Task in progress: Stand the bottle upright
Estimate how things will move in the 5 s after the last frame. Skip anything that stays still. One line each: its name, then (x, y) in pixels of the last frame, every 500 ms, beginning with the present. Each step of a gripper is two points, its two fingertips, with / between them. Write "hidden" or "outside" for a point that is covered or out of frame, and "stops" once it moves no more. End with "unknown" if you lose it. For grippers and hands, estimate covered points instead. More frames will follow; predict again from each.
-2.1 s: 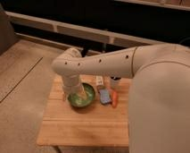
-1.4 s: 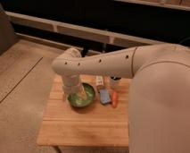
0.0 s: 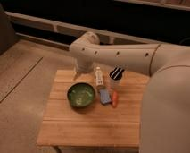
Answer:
robot's right gripper: (75, 80)/(92, 77) (83, 70)/(99, 67) (78, 66)/(95, 62) (83, 61)/(97, 56) (95, 60)/(109, 59) (95, 61)/(109, 59) (95, 59)/(109, 56) (91, 59)/(104, 57) (92, 62)/(104, 61) (92, 62)/(104, 61) (92, 63)/(104, 62)

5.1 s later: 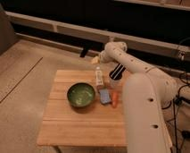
small clear bottle with white label: (99, 79) (99, 79) (99, 79) (99, 80) (99, 79) (98, 76) (96, 71) (94, 68) (91, 66) (93, 69) (94, 71)
robot's right gripper: (92, 64)/(104, 63) (90, 67)/(102, 67) (92, 71)/(103, 71) (93, 73)/(104, 74) (96, 72)/(100, 72) (97, 69)/(98, 69) (95, 62)/(96, 62) (92, 58)/(93, 58) (87, 56)/(88, 56) (89, 58)/(90, 57) (92, 59)/(93, 59)

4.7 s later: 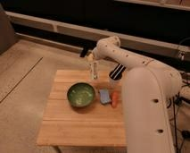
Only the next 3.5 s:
robot's right gripper: (92, 59)/(93, 59) (92, 59)/(93, 58) (91, 59)/(92, 59) (89, 58)/(90, 58) (87, 59)/(88, 58) (85, 60)/(91, 58) (82, 61)/(95, 55) (82, 61)/(96, 55)

